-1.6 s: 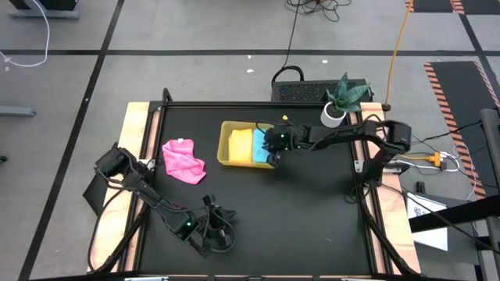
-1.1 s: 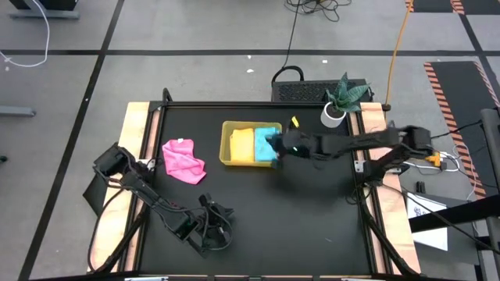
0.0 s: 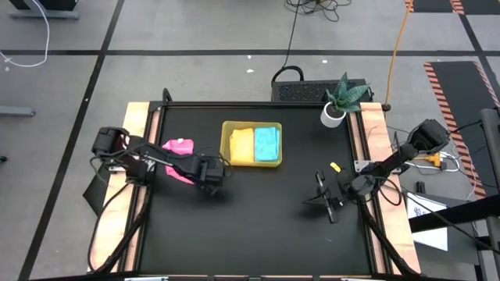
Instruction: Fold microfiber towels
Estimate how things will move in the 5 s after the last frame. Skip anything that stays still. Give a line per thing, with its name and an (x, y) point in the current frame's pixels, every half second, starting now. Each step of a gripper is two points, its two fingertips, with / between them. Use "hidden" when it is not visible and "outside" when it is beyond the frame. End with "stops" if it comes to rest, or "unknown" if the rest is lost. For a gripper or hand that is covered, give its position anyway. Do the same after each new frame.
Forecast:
pink microfiber towel: (182, 162) (202, 177) (222, 193) (241, 209) (256, 228) (258, 235) (259, 235) (267, 251) (266, 241) (263, 225) (261, 217)
left gripper: (209, 173)/(205, 180) (218, 182)/(214, 187) (227, 190)/(224, 194) (235, 199)/(234, 201) (249, 229)/(248, 231) (248, 230)/(248, 232) (248, 229)/(247, 231) (235, 237)/(235, 239) (231, 222)/(230, 224) (228, 201)/(228, 203) (227, 190)/(226, 192)
right gripper: (302, 201)/(303, 204) (301, 203)/(302, 205) (300, 204)/(302, 207) (299, 205)/(301, 208) (280, 207)/(282, 219) (277, 230)/(282, 243) (277, 233)/(279, 238) (304, 232)/(306, 234) (304, 216)/(305, 218) (298, 196)/(299, 199) (292, 188)/(293, 192)

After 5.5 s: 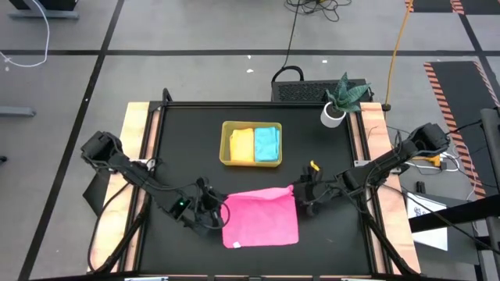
pink microfiber towel: (260, 219) (260, 219) (263, 212) (265, 208) (265, 211) (265, 215) stops
left gripper: (229, 195)/(228, 197) (229, 195)/(228, 197) (228, 190)/(227, 192) (228, 186)/(227, 189) (230, 200)/(229, 202) (232, 218)/(232, 219) (234, 222)/(234, 225) (235, 224)/(235, 226) (234, 226)/(234, 228) stops
right gripper: (291, 184)/(293, 193) (291, 186)/(292, 190) (297, 180)/(298, 183) (299, 179)/(300, 182) (298, 194)/(300, 197) (298, 210)/(301, 213) (298, 205)/(301, 207) (299, 212)/(302, 214) (300, 219)/(302, 223) stops

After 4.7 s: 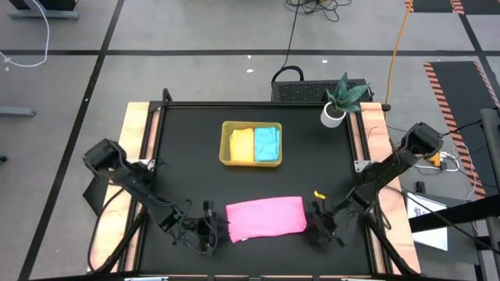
pink microfiber towel: (266, 218) (266, 218) (264, 216) (262, 215) (258, 217) (255, 219) (255, 218) (257, 215) (261, 213) (265, 212) (266, 214)
left gripper: (231, 222)/(230, 232) (238, 226)/(237, 233) (237, 217)/(237, 221) (233, 213)/(232, 215) (226, 212)/(225, 218) (225, 208)/(224, 222) (226, 208)/(225, 224) (228, 208)/(226, 222) (234, 208)/(232, 217) (240, 207)/(240, 213) (239, 209)/(240, 216)
right gripper: (305, 216)/(306, 228) (296, 221)/(298, 225) (297, 228)/(298, 231) (295, 235)/(297, 237) (293, 233)/(295, 238) (291, 216)/(292, 224) (286, 201)/(286, 206) (287, 197)/(288, 200) (291, 197)/(292, 199) (295, 200)/(295, 202) (295, 201)/(296, 203)

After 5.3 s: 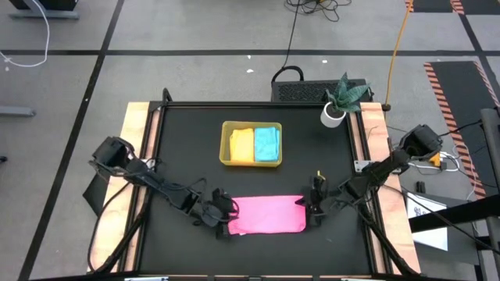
pink microfiber towel: (266, 215) (271, 212) (272, 213) (269, 216) (268, 215) (259, 205) (259, 205) (259, 205) (260, 207) (262, 211) (266, 224)
left gripper: (238, 211)/(239, 218) (241, 198)/(241, 204) (245, 198)/(245, 205) (248, 190)/(250, 196) (249, 193)/(248, 200) (244, 196)/(243, 204) (253, 229)/(252, 237) (257, 238)/(259, 240) (260, 232)/(260, 233) (260, 239)/(260, 241) (263, 256)/(263, 259)
right gripper: (295, 201)/(296, 204) (305, 224)/(306, 226) (298, 218)/(301, 219) (295, 243)/(297, 245) (285, 244)/(287, 246) (280, 243)/(281, 248) (276, 237)/(280, 240) (277, 236)/(279, 238) (275, 235)/(277, 238) (277, 235)/(280, 238) (287, 249)/(289, 253)

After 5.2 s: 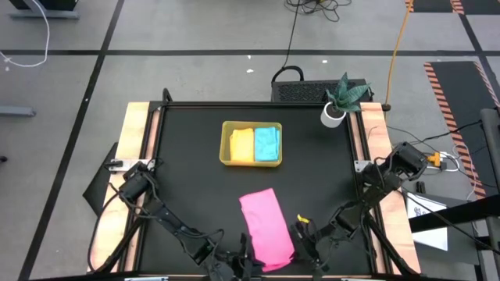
pink microfiber towel: (267, 229) (268, 227) (267, 222) (266, 219) (265, 217) (265, 215) (266, 218) (270, 223) (272, 228) (272, 223) (273, 222)
left gripper: (265, 263)/(264, 266) (261, 258)/(260, 265) (271, 248)/(266, 259) (273, 241)/(269, 254) (273, 234)/(271, 250) (271, 231)/(275, 246) (271, 238)/(273, 247) (266, 243)/(266, 246) (256, 233)/(255, 235) (258, 219)/(257, 221) (263, 219)/(262, 222)
right gripper: (291, 255)/(293, 258) (294, 246)/(296, 249) (286, 229)/(288, 233) (287, 228)/(289, 231) (287, 226)/(289, 229) (287, 222)/(289, 224) (292, 231)/(295, 234) (295, 240)/(297, 242) (283, 224)/(284, 226) (283, 217)/(285, 219) (288, 218)/(290, 220)

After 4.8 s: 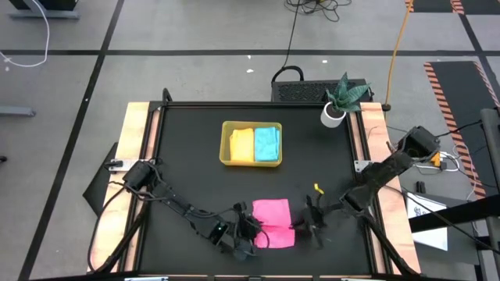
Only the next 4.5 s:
pink microfiber towel: (273, 223) (274, 220) (273, 216) (273, 212) (272, 212) (273, 213) (277, 221) (282, 228) stops
left gripper: (262, 223)/(262, 226) (263, 213)/(262, 216) (260, 209)/(260, 213) (259, 209)/(258, 214) (258, 207)/(257, 217) (264, 201)/(264, 221) (262, 205)/(260, 221) (259, 209)/(256, 222) (260, 217)/(255, 226) (261, 220)/(257, 228)
right gripper: (289, 226)/(291, 228) (287, 207)/(289, 209) (281, 200)/(282, 202) (278, 192)/(278, 196) (277, 191)/(279, 200) (286, 218)/(290, 226) (286, 222)/(289, 230) (285, 226)/(289, 235) (271, 217)/(274, 226) (269, 221)/(272, 226)

